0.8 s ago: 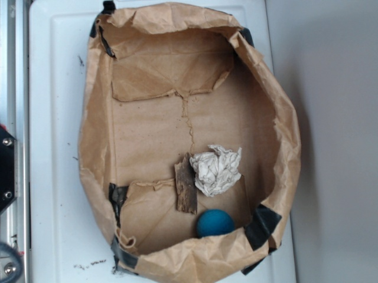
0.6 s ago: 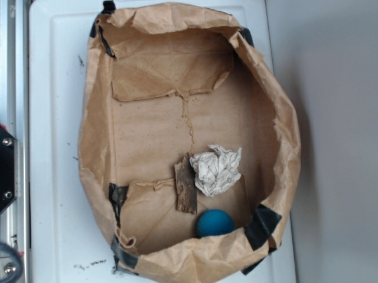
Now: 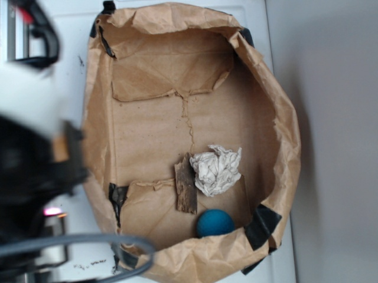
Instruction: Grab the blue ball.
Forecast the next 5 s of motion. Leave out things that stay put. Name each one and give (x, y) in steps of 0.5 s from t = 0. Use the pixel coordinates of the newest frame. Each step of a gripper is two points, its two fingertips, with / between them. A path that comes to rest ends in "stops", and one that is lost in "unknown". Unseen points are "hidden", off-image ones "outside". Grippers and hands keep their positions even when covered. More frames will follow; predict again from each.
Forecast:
black robot gripper: (50, 227)/(47, 109) (97, 232)/(109, 102) (122, 237)/(151, 116) (128, 181)/(194, 97) (134, 148)/(217, 94) (154, 170)/(236, 128) (174, 206)/(250, 170) (181, 216)/(253, 186) (185, 219)/(255, 190) (185, 220)/(256, 192) (178, 219)/(254, 193)

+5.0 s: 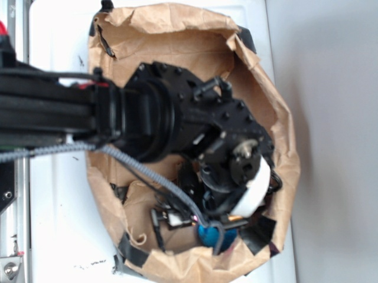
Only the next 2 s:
black robot gripper: (178, 219)/(254, 193) (174, 217)/(251, 197) (172, 220)/(249, 203) (175, 230)/(249, 213) (177, 236)/(249, 219)

